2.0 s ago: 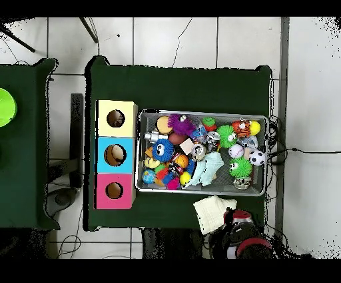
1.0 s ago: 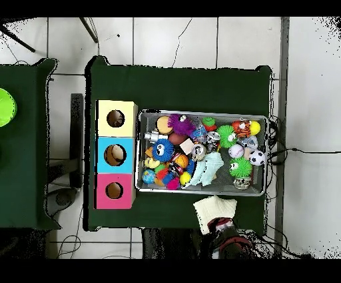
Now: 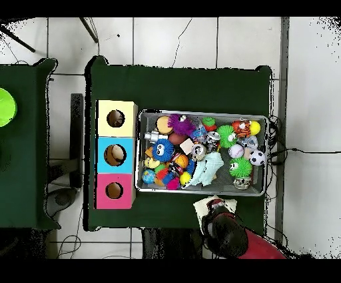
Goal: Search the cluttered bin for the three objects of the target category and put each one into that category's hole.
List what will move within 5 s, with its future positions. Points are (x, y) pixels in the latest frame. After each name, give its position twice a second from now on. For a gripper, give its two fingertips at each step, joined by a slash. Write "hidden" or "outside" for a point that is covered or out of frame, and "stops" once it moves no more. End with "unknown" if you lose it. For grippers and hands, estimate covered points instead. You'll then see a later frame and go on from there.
gripper: (216, 205)/(216, 205) (208, 210)/(208, 210) (205, 207)/(205, 207) (205, 206)/(205, 206) (215, 210)/(215, 210) (221, 210)/(221, 210) (223, 206)/(223, 206) (227, 202)/(227, 202) (224, 200)/(224, 200) stops

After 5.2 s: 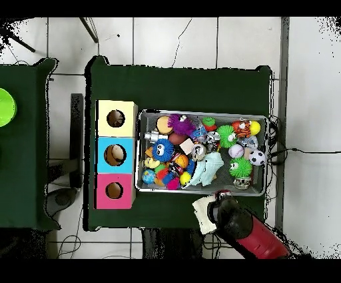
light blue cloth: (206, 170) (206, 170) (206, 170) (206, 170) (206, 170) (206, 170) (206, 170) (206, 170) (205, 169) (200, 167) (189, 161)
crushed silver can: (198, 152) (198, 152) (198, 152) (198, 152) (198, 152) (198, 152) (198, 152) (198, 152) (198, 152) (194, 150) (187, 145)
gripper: (224, 198)/(224, 198) (222, 197)/(222, 197) (219, 195)/(219, 195) (227, 192)/(227, 192) (236, 180)/(236, 180) (246, 168)/(246, 168) (236, 171)/(236, 171) (234, 171)/(234, 171) (224, 171)/(224, 171) (204, 170)/(204, 170) (185, 164)/(185, 164)

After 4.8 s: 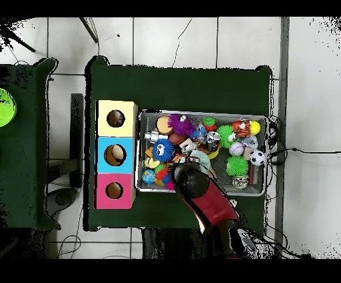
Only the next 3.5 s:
light blue cloth: (195, 163) (179, 158) (175, 159) (193, 156) (222, 164) (238, 161) (238, 158) (234, 156)
green spiky ball: (237, 166) (237, 166) (237, 166) (237, 166) (239, 166) (253, 171) (252, 170) (250, 168)
blue spiky ball: hidden (197, 167) (197, 167) (201, 170) hidden (216, 169) stops
small orange basketball: (179, 161) hidden hidden hidden (196, 166) stops
crushed silver can: (188, 147) (184, 143) (184, 143) (191, 141) (199, 145) stops
gripper: (194, 167)/(194, 167) (168, 162)/(168, 162) (154, 162)/(154, 162) (186, 157)/(186, 157) (217, 165)/(217, 165) (241, 161)/(241, 161) (237, 160)/(237, 160) (234, 156)/(234, 156)

